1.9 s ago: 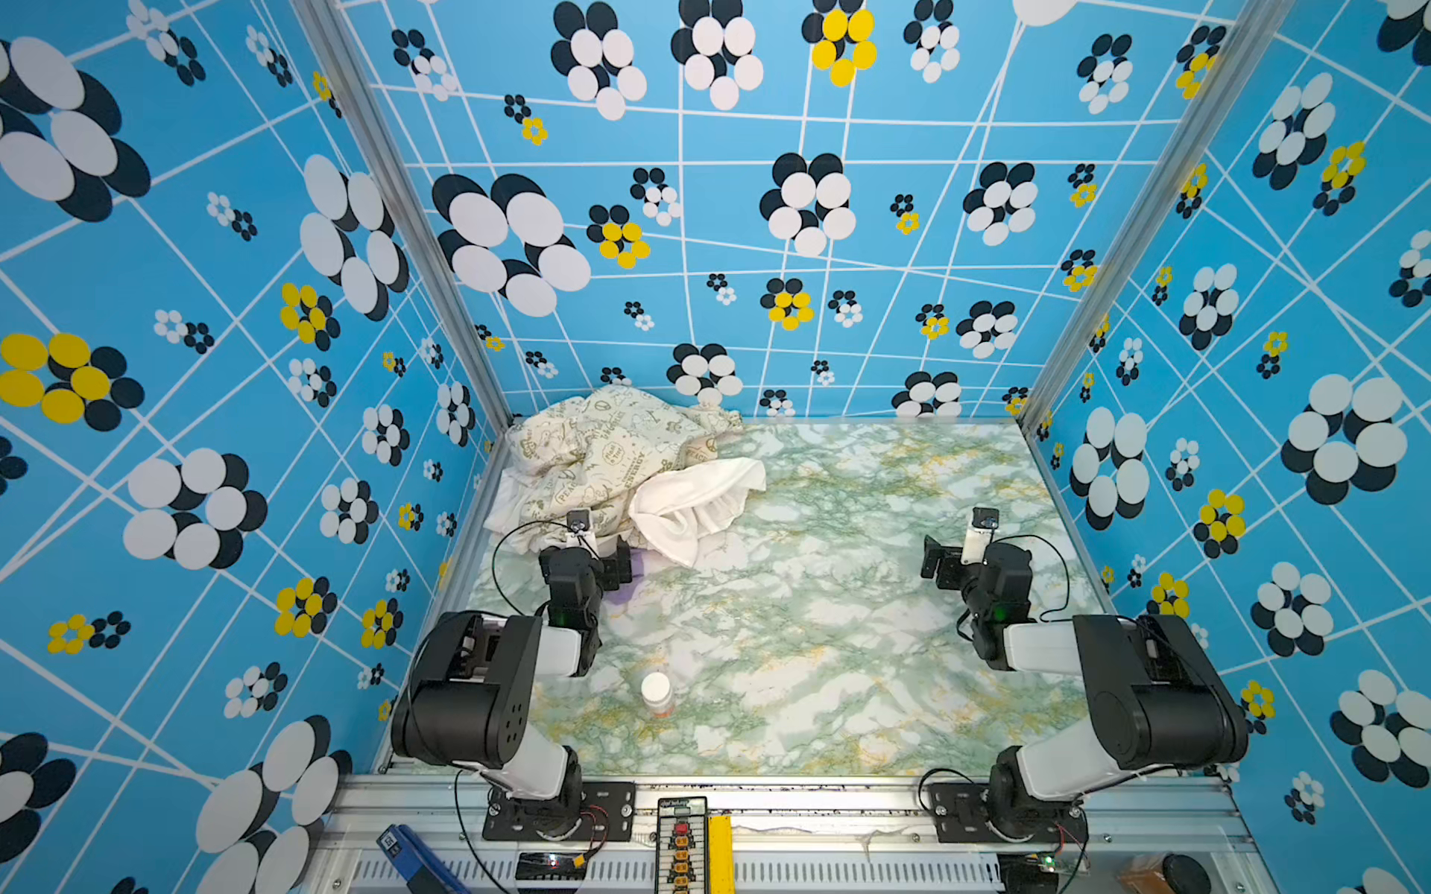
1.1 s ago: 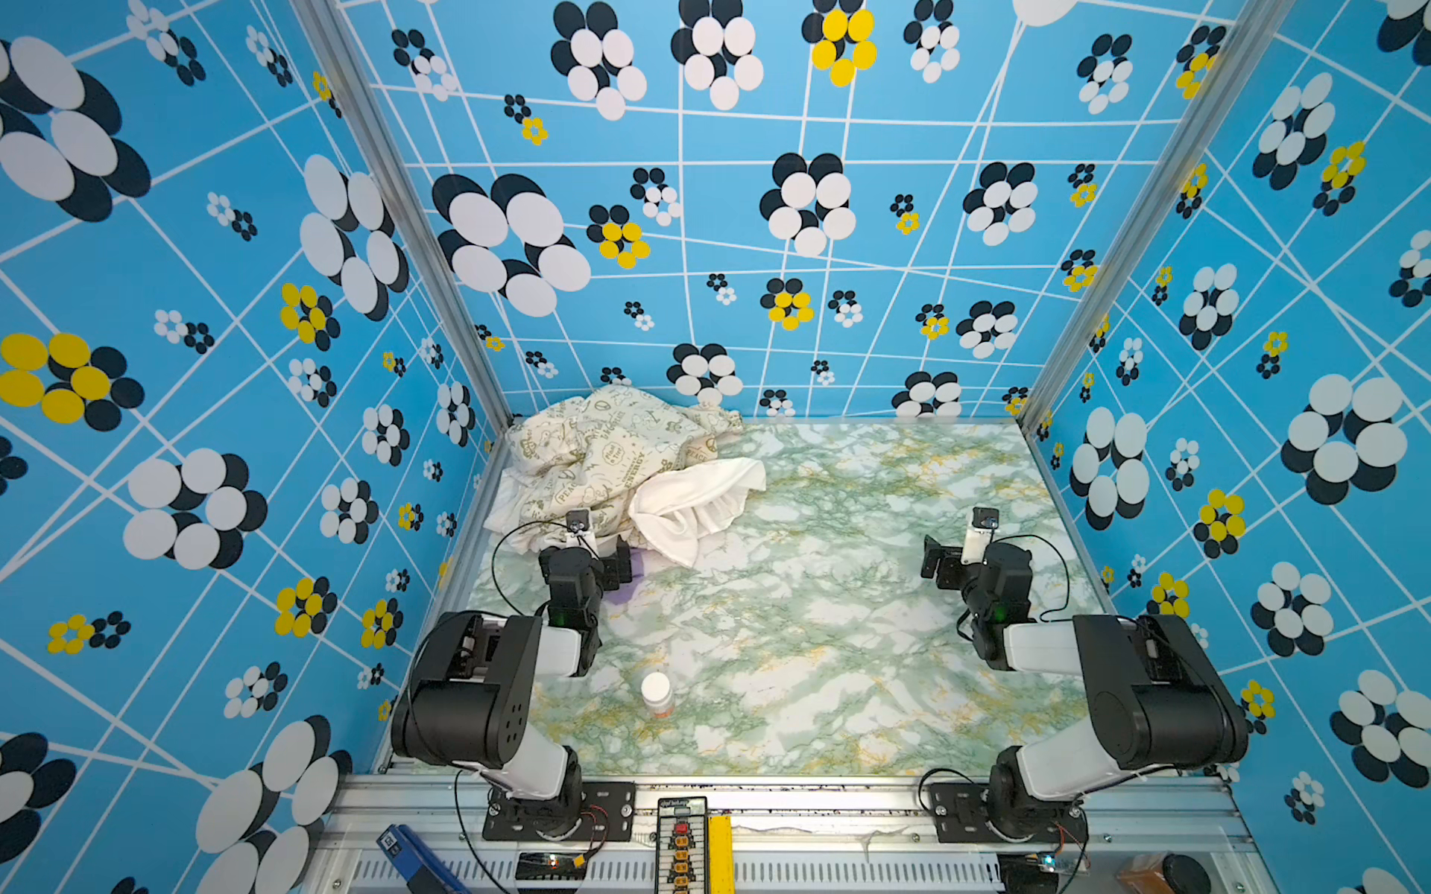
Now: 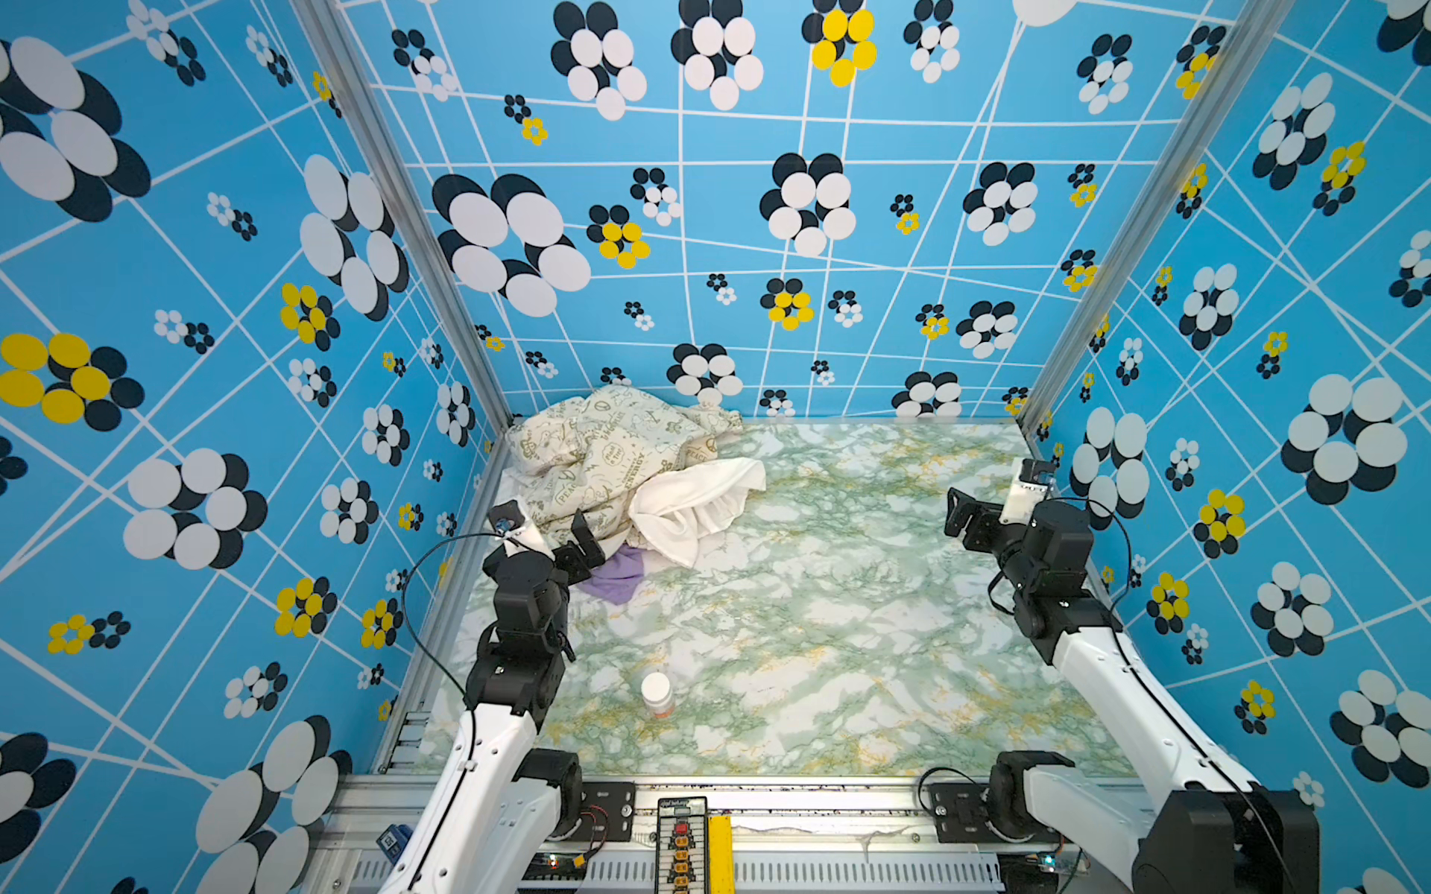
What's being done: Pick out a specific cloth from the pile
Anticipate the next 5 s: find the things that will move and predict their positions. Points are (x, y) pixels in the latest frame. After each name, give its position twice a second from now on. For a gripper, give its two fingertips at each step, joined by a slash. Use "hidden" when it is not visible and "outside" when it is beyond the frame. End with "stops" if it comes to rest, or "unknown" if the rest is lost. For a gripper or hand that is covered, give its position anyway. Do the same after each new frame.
purple cloth: (610, 563) (610, 563) (610, 563) (610, 563) (610, 563) (607, 544) (600, 523) (586, 507) (579, 492) (600, 496) (682, 583)
left gripper: (501, 543)/(579, 512) (557, 586)/(608, 563) (570, 604)/(616, 586) (580, 606)/(617, 594) (599, 597)/(615, 591) (595, 560)/(606, 554) (579, 506)/(590, 501) (559, 445)/(570, 440) (559, 385)/(570, 381) (624, 368)/(635, 365) (728, 515)/(742, 515)
right gripper: (950, 489)/(1026, 501) (901, 501)/(975, 501) (888, 504)/(960, 502) stops

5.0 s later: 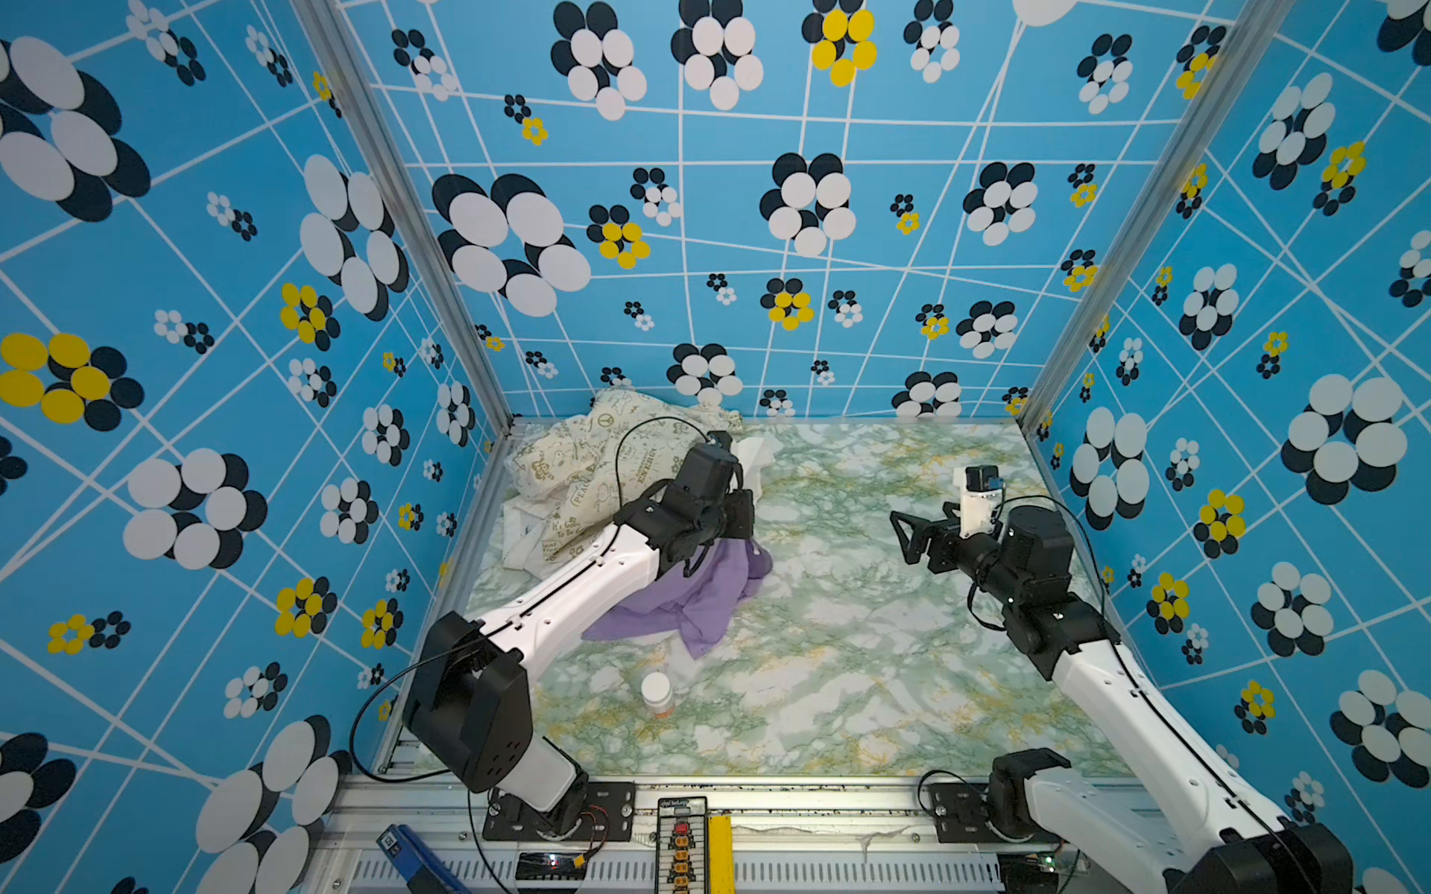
purple cloth: (689, 590) (695, 586) (695, 586) (695, 586) (695, 586) (697, 583) (670, 562) (647, 514) (603, 476) (654, 464) (773, 510)
left gripper: (736, 527)/(749, 527) (666, 483)/(724, 478) (595, 568)/(651, 552) (607, 603)/(655, 592) (633, 608)/(657, 599) (641, 579)/(653, 574) (620, 485)/(629, 480) (578, 394)/(587, 390) (543, 318)/(554, 314) (665, 302)/(676, 298) (831, 399)/(847, 399)
right gripper: (890, 514)/(961, 507) (888, 514)/(959, 507) (818, 548)/(876, 530) (787, 554)/(843, 532) (787, 554)/(843, 532) (791, 550)/(847, 528) (797, 550)/(855, 529) (802, 550)/(862, 530) (810, 544)/(873, 528) (849, 521)/(917, 514) (907, 491)/(981, 499)

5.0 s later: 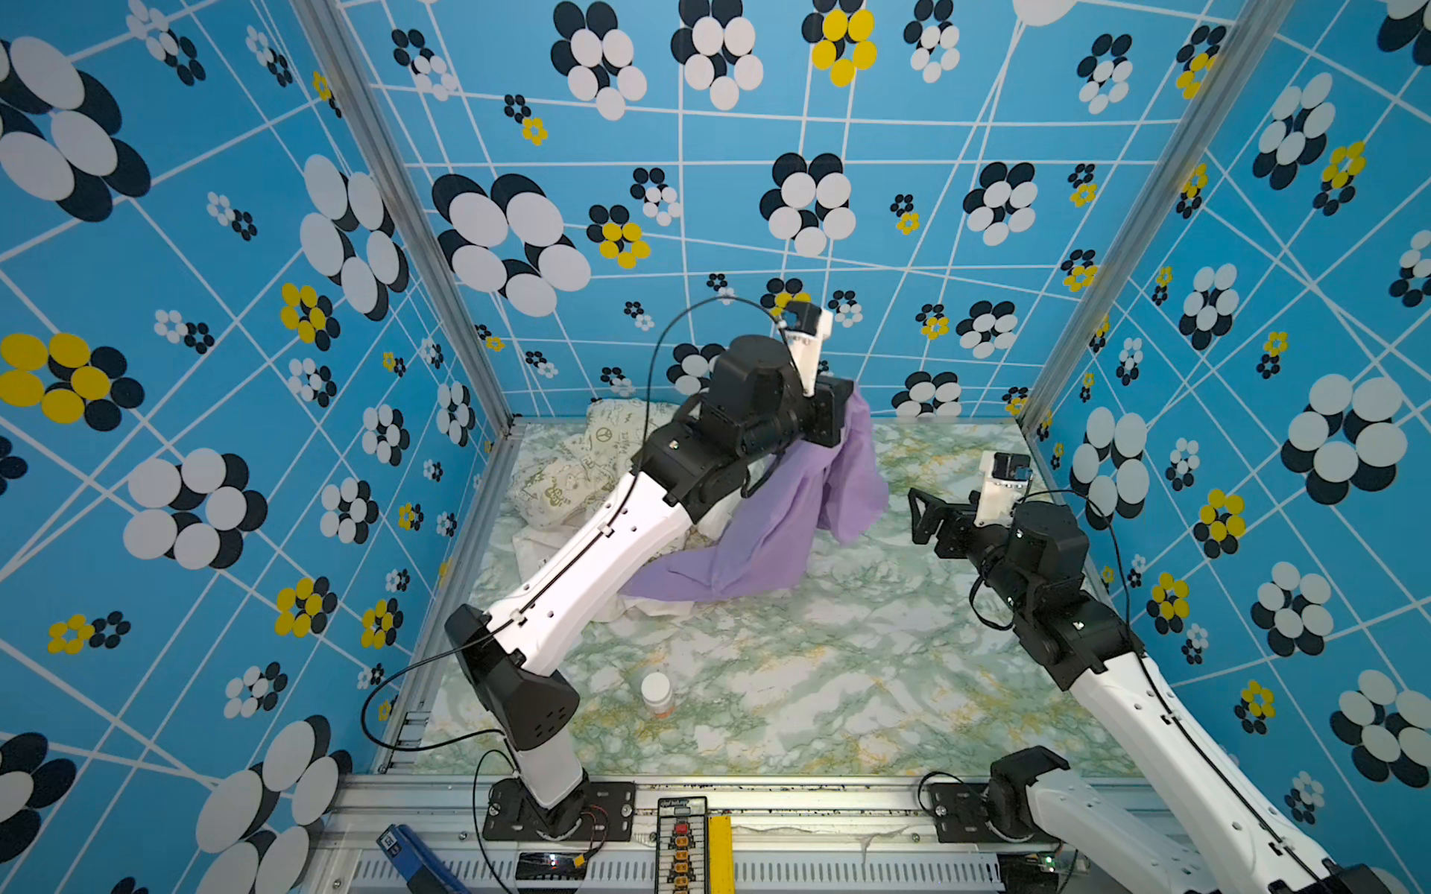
purple cloth: (771, 507) (790, 553) (801, 581) (801, 581) (803, 581) (823, 570) (885, 487) (919, 405) (932, 445) (939, 492) (939, 492)
left gripper: (838, 396)/(852, 396) (732, 450)/(781, 447) (640, 511)/(712, 507) (613, 536)/(687, 533) (606, 543)/(680, 541) (606, 545)/(680, 543) (606, 545)/(680, 542) (606, 545)/(680, 541) (606, 545)/(680, 541) (606, 545)/(680, 541) (588, 541)/(662, 534)
right gripper: (910, 489)/(984, 498) (869, 509)/(941, 508) (806, 542)/(863, 521) (787, 589)/(800, 552) (796, 599)/(798, 579) (836, 563)/(841, 557) (911, 423)/(917, 413) (957, 338)/(964, 328) (967, 407)/(978, 394) (979, 431)/(1017, 409) (944, 434)/(1002, 427)

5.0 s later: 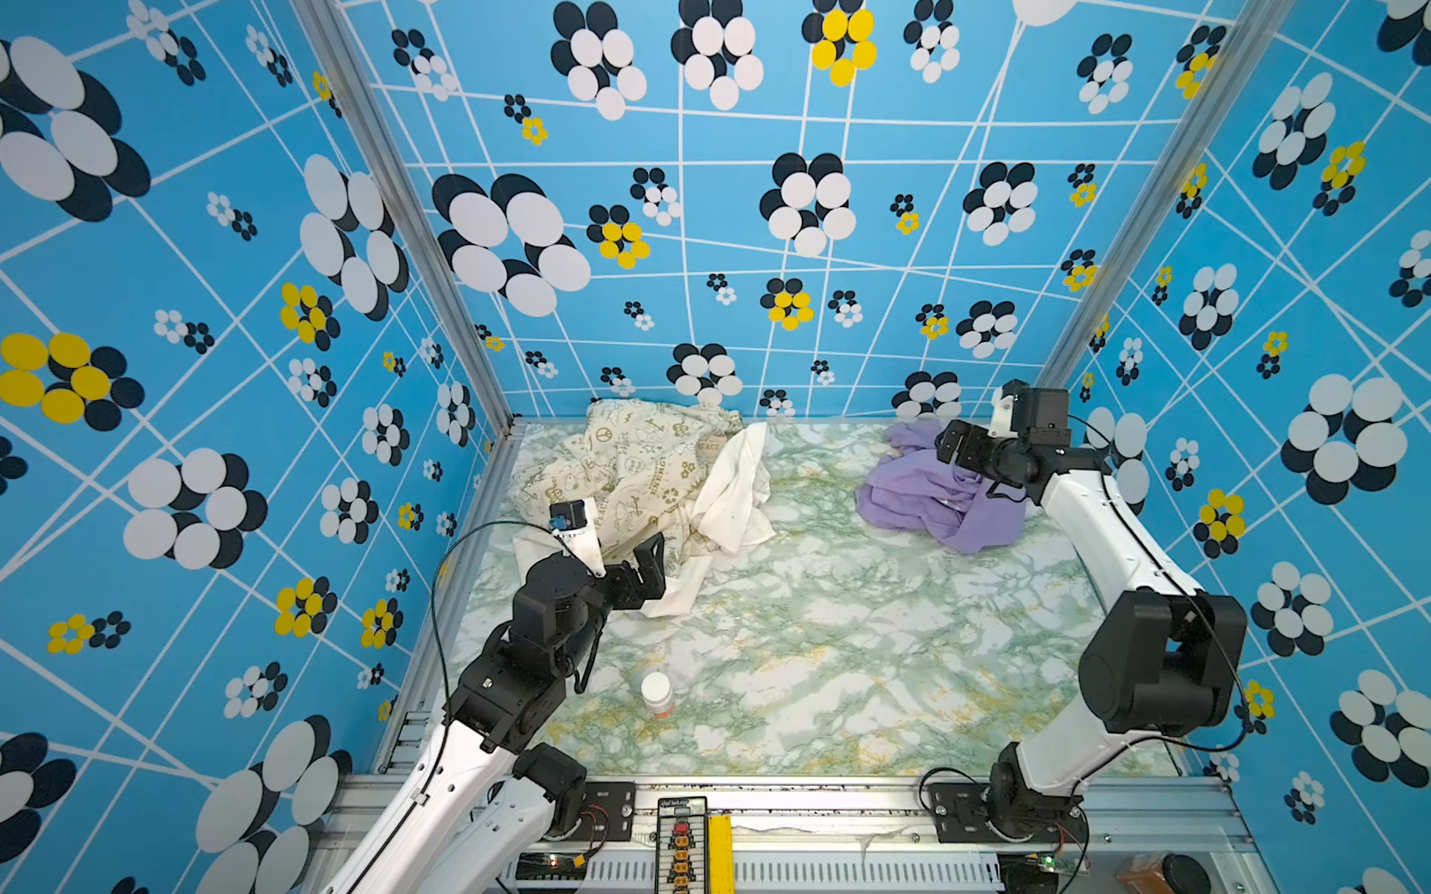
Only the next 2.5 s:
left gripper: (588, 541)/(662, 534) (530, 532)/(604, 514) (536, 530)/(611, 518) (543, 536)/(617, 530) (550, 548)/(626, 543) (550, 552)/(626, 545)
right gripper: (944, 434)/(1002, 427) (968, 460)/(1037, 476) (959, 518)/(1028, 532) (939, 541)/(1013, 550) stops

